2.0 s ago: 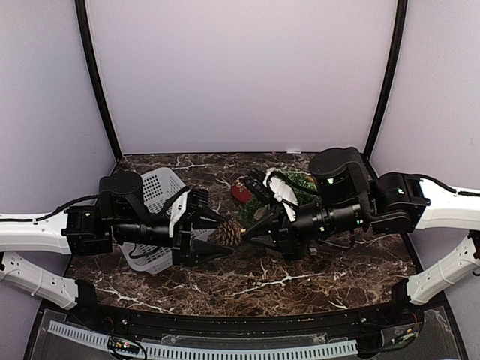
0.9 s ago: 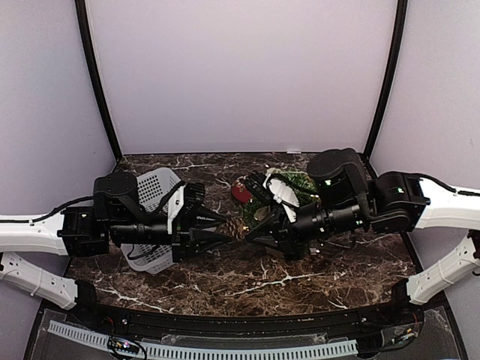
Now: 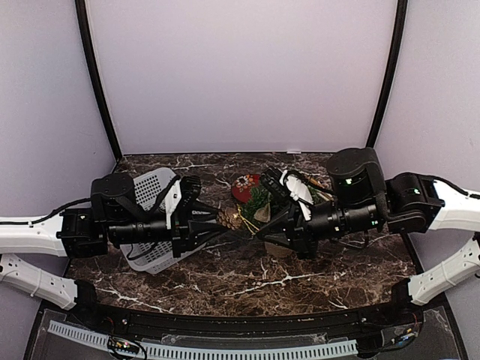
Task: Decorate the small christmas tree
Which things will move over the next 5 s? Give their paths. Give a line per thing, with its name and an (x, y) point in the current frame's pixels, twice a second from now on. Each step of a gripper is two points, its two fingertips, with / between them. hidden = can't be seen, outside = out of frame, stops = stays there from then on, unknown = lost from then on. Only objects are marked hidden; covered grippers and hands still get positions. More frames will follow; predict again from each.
brown pine cone ornament: (229, 219) (246, 232) (267, 230) (281, 227) (279, 228) (278, 231) (278, 232) stops
robot's left gripper: (222, 212)/(226, 226) (240, 233)/(242, 247) (265, 226)/(268, 237) (276, 224)/(280, 234) (273, 225)/(278, 235) (272, 228)/(276, 237) (272, 229)/(276, 238) stops
robot's right gripper: (258, 236)/(258, 235) (265, 237)/(266, 236) (292, 224)/(293, 223) (303, 221)/(304, 221) (300, 224)/(300, 223) (298, 225)/(303, 221) (304, 226)/(312, 219) (299, 224)/(307, 217) (299, 220)/(302, 217) (298, 221)/(301, 219) (302, 218)/(303, 218)

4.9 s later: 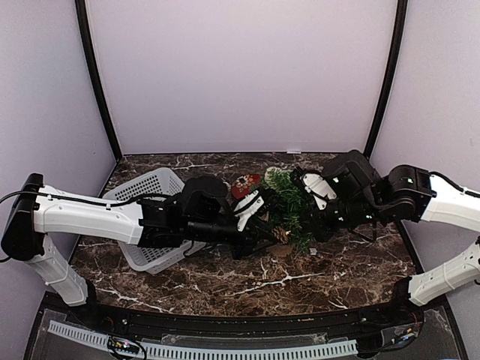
brown pine cone ornament: (279, 235) (279, 236) (278, 236) (282, 239) (290, 245) (290, 245) (284, 243) (270, 237) (262, 232) stops
small green christmas tree: (284, 211) (284, 211) (284, 211) (284, 211) (284, 211) (284, 211) (283, 209) (282, 205) (280, 202) stops
robot's left gripper: (273, 233)/(277, 241) (272, 231)/(276, 239) (270, 237)/(275, 245) (267, 234)/(276, 246) (248, 233)/(258, 251) (237, 228)/(247, 236) (239, 223)/(247, 226) (239, 211)/(246, 212) (240, 202)/(247, 203) (208, 184)/(222, 186) (158, 211)/(178, 210)
robot's right gripper: (301, 220)/(301, 220) (301, 220)/(301, 220) (300, 221)/(301, 220) (301, 220)/(303, 218) (311, 211)/(319, 205) (317, 193)/(328, 189) (331, 184)/(343, 183) (333, 182)/(346, 182) (331, 181)/(343, 180) (329, 178)/(342, 178) (324, 178)/(337, 177)

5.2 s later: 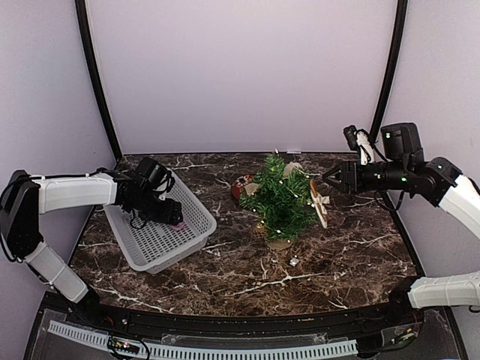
shiny pink bauble: (177, 223) (177, 223) (177, 223) hidden (195, 146) (223, 171) (225, 186) (228, 189) (232, 191) (248, 195) (297, 211)
robot's left gripper: (162, 216)/(182, 219) (168, 218)/(186, 225) (172, 218)/(183, 224) (175, 167)/(186, 169) (197, 130)/(198, 132) (233, 163)/(219, 169) (235, 180)/(217, 187) (238, 182)/(220, 189) (240, 182)/(224, 189) (244, 183)/(230, 193) (246, 181)/(242, 194)
robot's right gripper: (324, 177)/(336, 176) (323, 178)/(336, 177) (322, 179)/(335, 178) (315, 163)/(325, 161) (288, 153)/(293, 148) (262, 182)/(261, 169) (250, 218)/(247, 204) (249, 219)/(247, 210) (250, 208)/(250, 207) (263, 193)/(263, 193) (279, 199)/(279, 198)

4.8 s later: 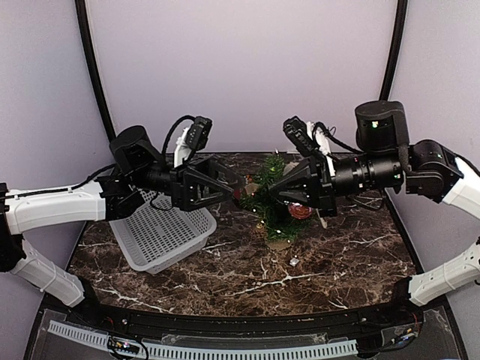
shiny pink bauble: (300, 207) (292, 217) (285, 227) (277, 237) (277, 241) (278, 238) (281, 232) (283, 229) (283, 230) (280, 233) (281, 233)
robot's left gripper: (244, 182)/(232, 194) (257, 193)/(256, 208) (275, 213)/(274, 225) (277, 213)/(276, 223) (278, 214)/(277, 222) (279, 218)/(279, 221) (279, 217)/(279, 218) (279, 212)/(278, 220) (281, 215)/(280, 222) (281, 216)/(280, 220) (281, 217)/(281, 218)
robot's right gripper: (271, 191)/(271, 191) (280, 206)/(281, 205) (281, 209)/(281, 208) (280, 209)/(280, 208) (280, 209)/(280, 208) (280, 209)/(280, 208) (282, 210)/(283, 210) stops

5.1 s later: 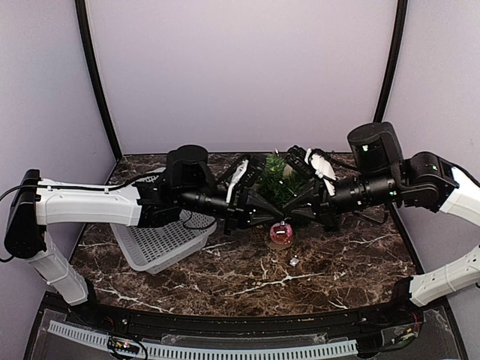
shiny pink bauble: (281, 233) (283, 230) (292, 223) (283, 218) (281, 217) (282, 216) (281, 215) stops
robot's left gripper: (281, 217)/(281, 218) (282, 212)/(282, 213) (285, 205)/(285, 206) (279, 199)/(279, 199) (272, 199)/(272, 200) (267, 193)/(267, 193) (270, 198)/(273, 203) (273, 195)/(275, 201) (276, 200)/(278, 204) (279, 198)/(279, 198) (274, 195)/(274, 195)
robot's right gripper: (285, 210)/(286, 209) (291, 208)/(291, 208) (294, 202)/(295, 201) (291, 196)/(292, 196) (287, 194)/(287, 194) (281, 188)/(281, 188) stops

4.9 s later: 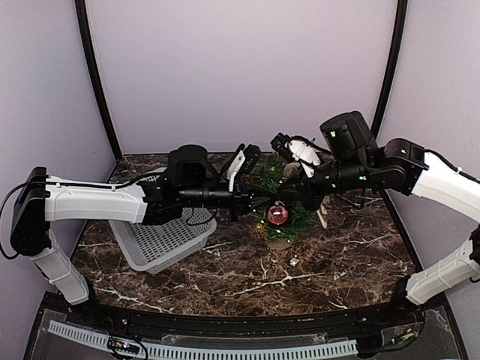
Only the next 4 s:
shiny pink bauble: (277, 214) (279, 214) (280, 214) (282, 214) (283, 218) (283, 221) stops
robot's left gripper: (275, 196)/(275, 197) (271, 193)/(271, 194) (273, 192)/(273, 192) (272, 196)/(273, 196) (271, 195)/(273, 197) (269, 194)/(274, 201) (264, 192)/(270, 202) (247, 180)/(256, 194) (187, 152)/(206, 156)
robot's right gripper: (279, 190)/(280, 189) (280, 187)/(281, 186) (281, 188)/(281, 187) (282, 188)/(282, 188) (281, 192)/(284, 188) (279, 196)/(285, 189) (280, 198)/(286, 190) (288, 187)/(296, 177) (325, 150)/(342, 146)

